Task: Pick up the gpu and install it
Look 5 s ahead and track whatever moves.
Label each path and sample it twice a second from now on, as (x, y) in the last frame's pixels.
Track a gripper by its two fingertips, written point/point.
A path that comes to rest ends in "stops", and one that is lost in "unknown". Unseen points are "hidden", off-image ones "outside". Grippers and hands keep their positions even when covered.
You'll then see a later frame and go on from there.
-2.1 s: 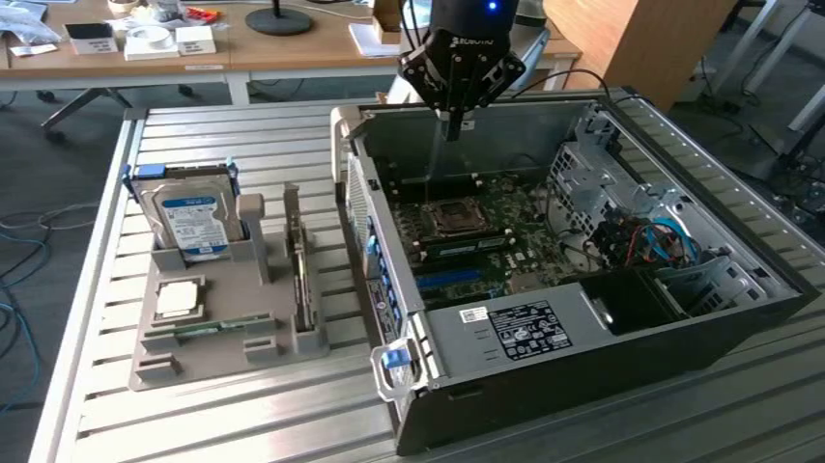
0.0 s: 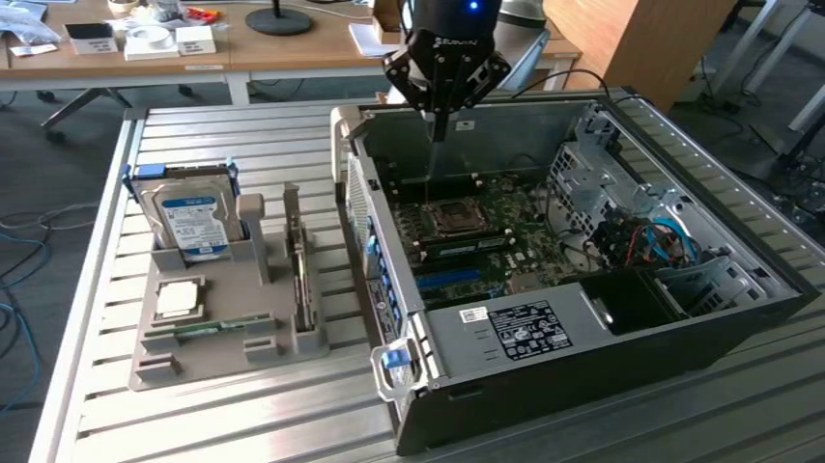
gripper: (436, 136)/(435, 136) (432, 137)/(432, 137) (427, 137)/(426, 137) (421, 138)/(421, 138) (416, 138)/(416, 138) (406, 139)/(405, 140) (398, 140)/(397, 140) (390, 141)/(390, 141) (382, 142)/(381, 142) (372, 143)/(371, 143) (362, 144)/(361, 144)

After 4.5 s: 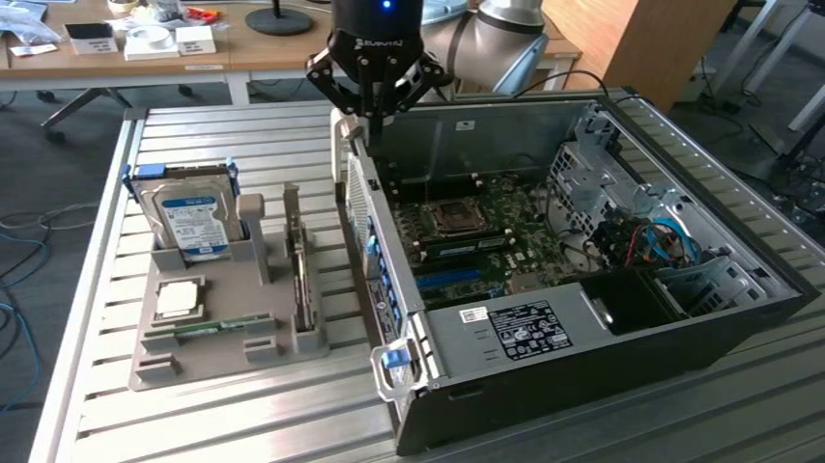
gripper: (372, 143)/(371, 143) (362, 144)/(361, 144) (349, 145)/(349, 145) (336, 147)/(335, 147) (322, 148)/(322, 148) (309, 150)/(309, 150) (301, 151)/(300, 151) stops

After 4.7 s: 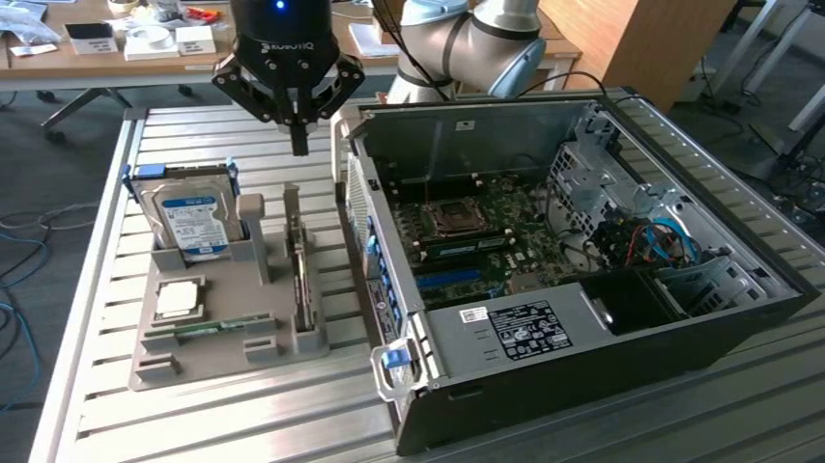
gripper: (301, 153)/(300, 153) (302, 158)/(301, 158) (302, 159)/(301, 159) (302, 159)/(301, 159) (302, 159)/(301, 159) (302, 162)/(302, 162) (301, 168)/(301, 168) (297, 176)/(297, 176) (294, 183)/(294, 183) (293, 186)/(292, 186) (290, 192)/(290, 192)

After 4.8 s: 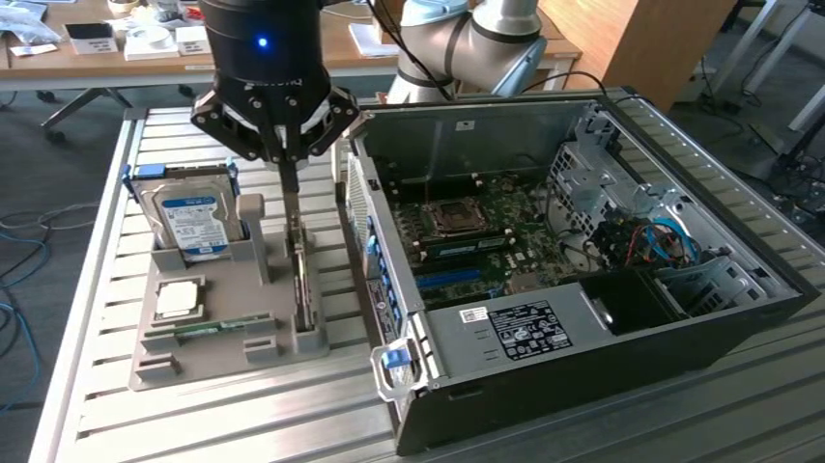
gripper: (291, 190)/(291, 190) (288, 194)/(287, 194) (284, 196)/(284, 196) (284, 196)/(283, 196) (284, 196)/(283, 196) (284, 196)/(283, 196) (294, 195)/(273, 197) (298, 195)/(269, 198) (298, 200)/(270, 203) stops

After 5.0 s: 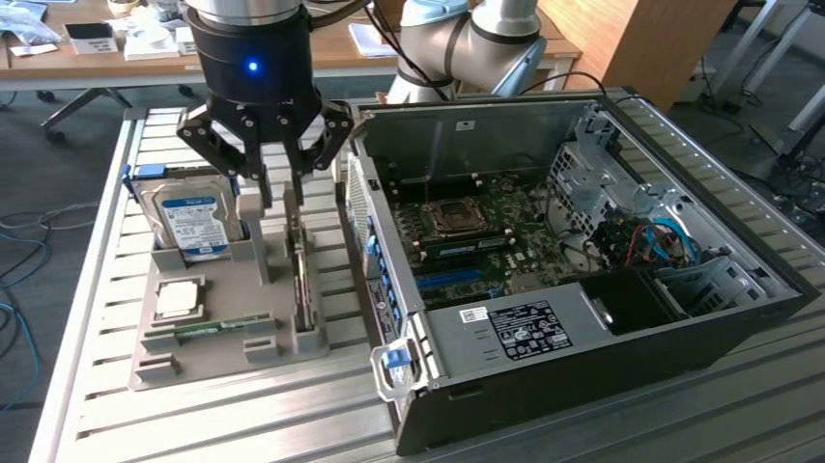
gripper: (299, 202)/(271, 205) (299, 208)/(272, 210) (300, 212)/(272, 215) (300, 213)/(273, 216) (300, 214)/(273, 216) (301, 219)/(274, 221) (301, 224)/(275, 226) (302, 228)/(276, 231) (303, 233)/(276, 235) (303, 236)/(277, 239) (303, 240)/(278, 243)

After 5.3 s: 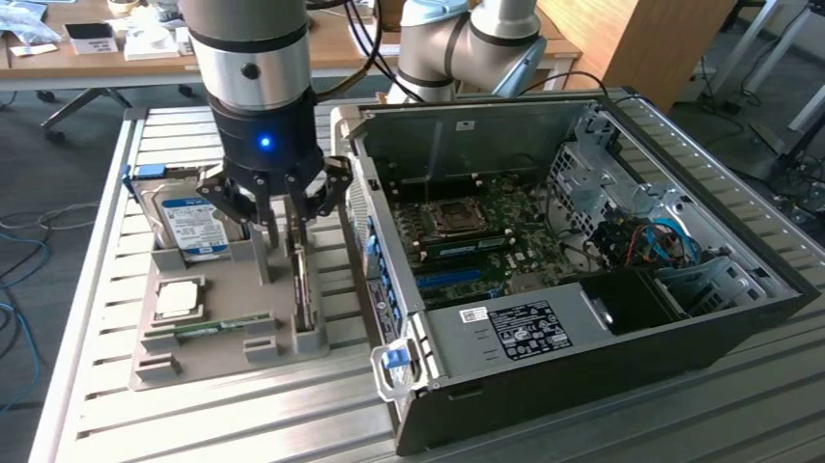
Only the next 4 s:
gripper: (304, 242)/(278, 245) (304, 244)/(278, 246) (304, 245)/(279, 248) (305, 250)/(280, 253) (305, 255)/(281, 258) (307, 257)/(282, 260) stops

